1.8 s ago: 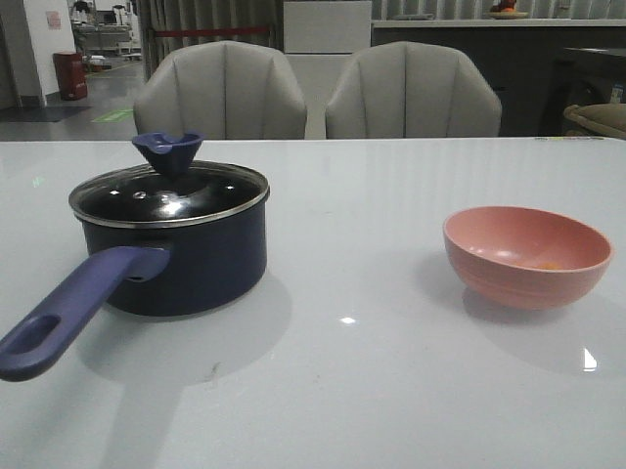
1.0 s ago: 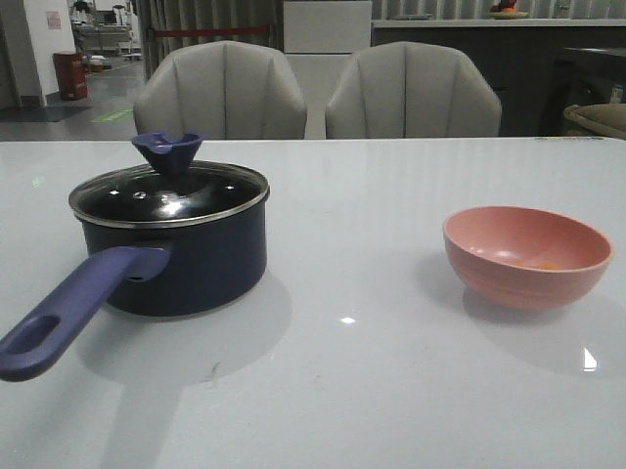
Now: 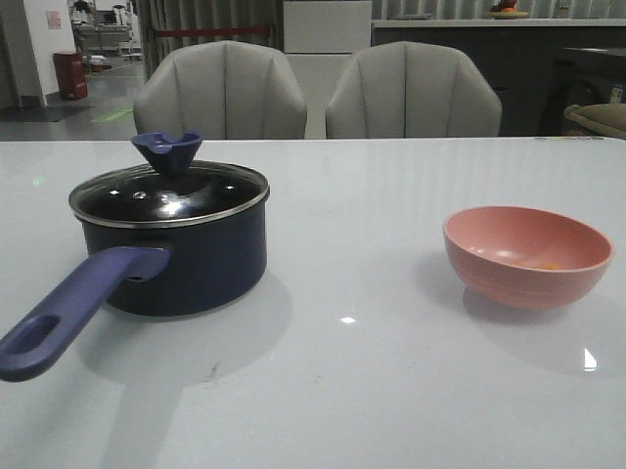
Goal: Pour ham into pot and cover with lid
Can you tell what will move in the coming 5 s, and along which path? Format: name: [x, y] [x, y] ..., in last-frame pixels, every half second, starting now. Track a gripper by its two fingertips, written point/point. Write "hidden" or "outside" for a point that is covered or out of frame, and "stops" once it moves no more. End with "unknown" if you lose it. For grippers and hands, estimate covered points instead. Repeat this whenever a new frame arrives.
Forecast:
glass lid with blue knob: [169, 188] [169, 188] [169, 188] [169, 188] [169, 188] [169, 188] [169, 187] [165, 166] [104, 139] [5, 222] [4, 274]
left gripper: outside outside outside [0, 10]/[57, 21] [92, 80]/[182, 91] [121, 125]/[211, 134] [132, 160]/[213, 168] [123, 139]/[204, 145] [89, 88]/[173, 96] outside outside

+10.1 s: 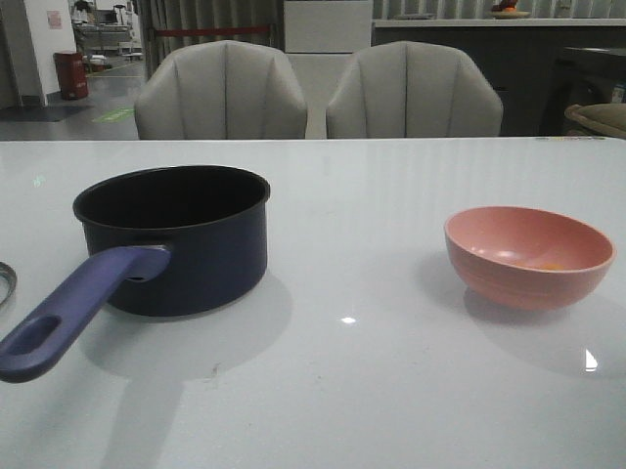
pink bowl: [528, 256] [528, 256] [519, 241] [510, 225] [431, 166] [273, 98] [193, 86] [182, 56] [177, 39] [171, 22] [201, 21]
orange ham slices: [538, 272] [538, 272] [522, 256] [506, 241] [427, 183] [274, 119] [191, 119] [182, 111] hidden hidden hidden
right gripper: outside outside outside outside [475, 160]/[500, 166] [320, 86]/[342, 92] [227, 76]/[248, 83] [192, 48]/[216, 56] [184, 29]/[209, 36] [177, 11]/[202, 16] [225, 2]/[250, 9]

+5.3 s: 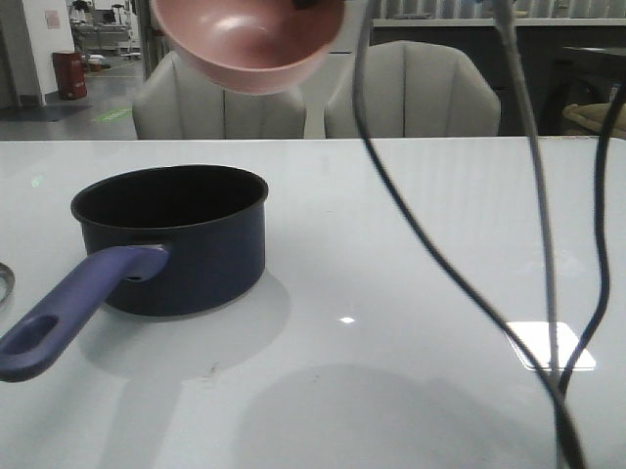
pink bowl: [248, 33] [439, 101] [479, 193] [473, 245] stops
right gripper: [299, 6]/[324, 16] [474, 95]/[500, 103] [511, 185]/[539, 190] [502, 205]/[538, 208] [502, 108]/[550, 108] [503, 11]/[561, 8] outside outside outside outside outside

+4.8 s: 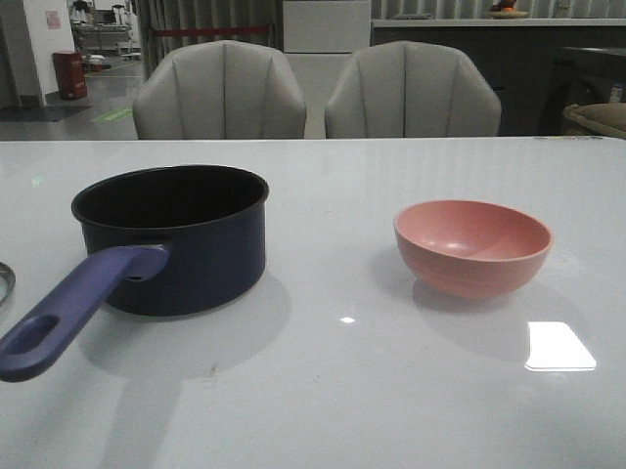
glass lid with blue knob: [6, 283] [6, 283] [6, 283] [6, 283] [6, 283] [5, 259] [18, 146] [115, 160] [153, 177] [156, 181] [176, 181]
left gripper: outside outside outside outside outside outside outside [118, 144]/[195, 148] [120, 154]/[196, 158] [125, 157]/[201, 160] [144, 159]/[218, 163]

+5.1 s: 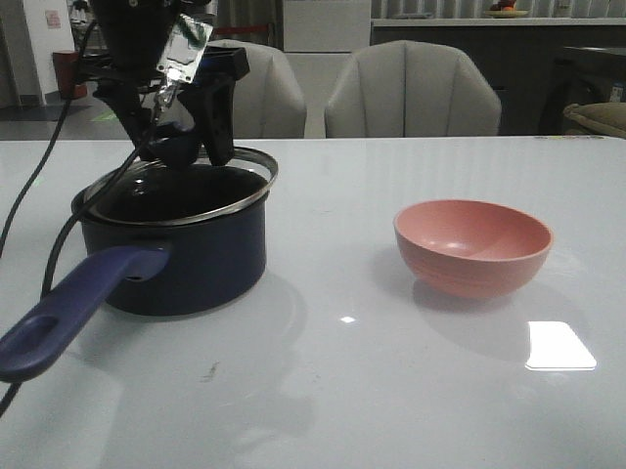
glass lid with blue knob: [180, 181] [169, 184] stops
left gripper: [148, 159]/[222, 164] [138, 161]/[212, 167] [129, 160]/[209, 170] [137, 114]/[219, 123] outside outside outside outside outside outside outside

